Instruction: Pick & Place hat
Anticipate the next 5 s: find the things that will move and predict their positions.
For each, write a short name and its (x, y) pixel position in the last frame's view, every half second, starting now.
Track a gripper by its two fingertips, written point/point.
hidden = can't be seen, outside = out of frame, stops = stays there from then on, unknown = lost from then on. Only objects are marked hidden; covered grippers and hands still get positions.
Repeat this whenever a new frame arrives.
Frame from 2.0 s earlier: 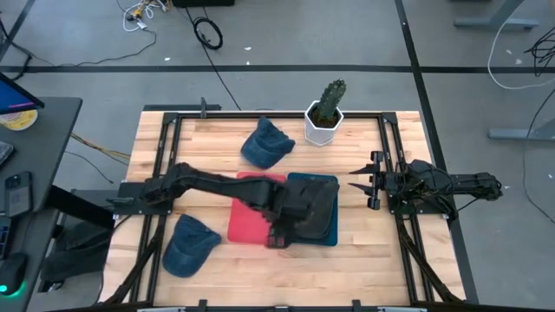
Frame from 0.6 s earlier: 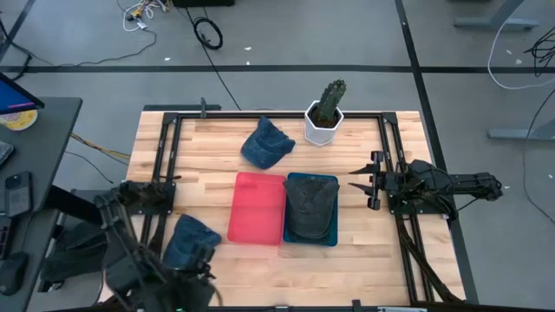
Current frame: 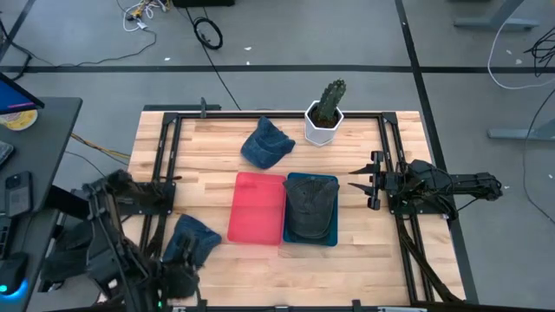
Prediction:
blue denim cap: (189, 246) (189, 246) (189, 246) (189, 246) (189, 247) (187, 250) (185, 255) (199, 255) (225, 233) (256, 217) (257, 214)
robot's left gripper: (203, 267)/(198, 281) (196, 245)/(193, 257) (201, 246)/(198, 257) (194, 245)/(192, 256) (187, 245)/(185, 255) (183, 255)/(183, 255) (181, 258)/(181, 258) (186, 261)/(185, 261) (219, 238)/(219, 239) (250, 221)/(250, 222) (251, 218)/(251, 219)

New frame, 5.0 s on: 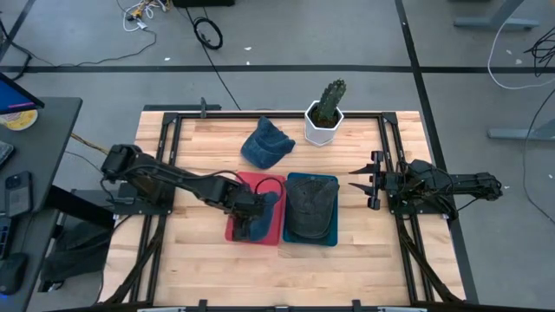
blue denim cap: (266, 145) (266, 145) (266, 145) (266, 145) (266, 145) (266, 145) (266, 142) (261, 136) (264, 148) (264, 175) (258, 201)
robot's left gripper: (251, 218)/(251, 219) (251, 212)/(251, 221) (255, 178)/(254, 189) (264, 155)/(263, 166) (267, 137)/(265, 147) (267, 141)/(265, 150) (267, 145)/(266, 148) (265, 132)/(265, 132) (273, 140)/(273, 140) (269, 182)/(269, 182) (257, 206)/(257, 206)

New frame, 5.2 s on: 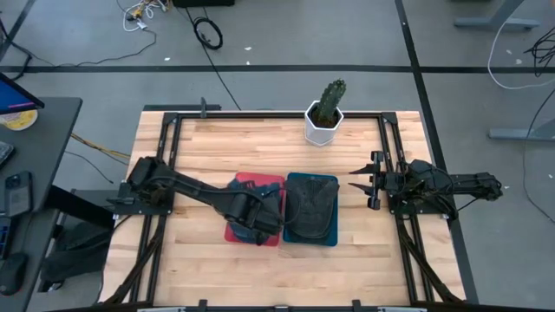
robot's left gripper: (258, 210)/(258, 210) (263, 217)/(263, 217) (259, 216)/(259, 218) (267, 215)/(268, 221) (265, 213)/(266, 223) (275, 223)/(276, 234) (276, 219)/(275, 230) (261, 220)/(259, 232) (242, 207)/(240, 218) (226, 198)/(224, 209) (217, 193)/(214, 203)

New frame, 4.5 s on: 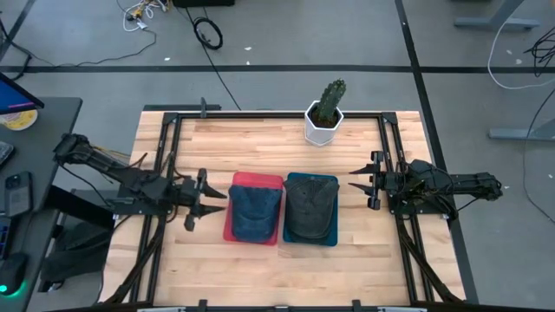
robot's left gripper: (226, 198)/(224, 209) (217, 193)/(214, 203) (207, 201)/(202, 211) (208, 198)/(204, 208) (205, 215)/(199, 225) (209, 211)/(204, 221) stops

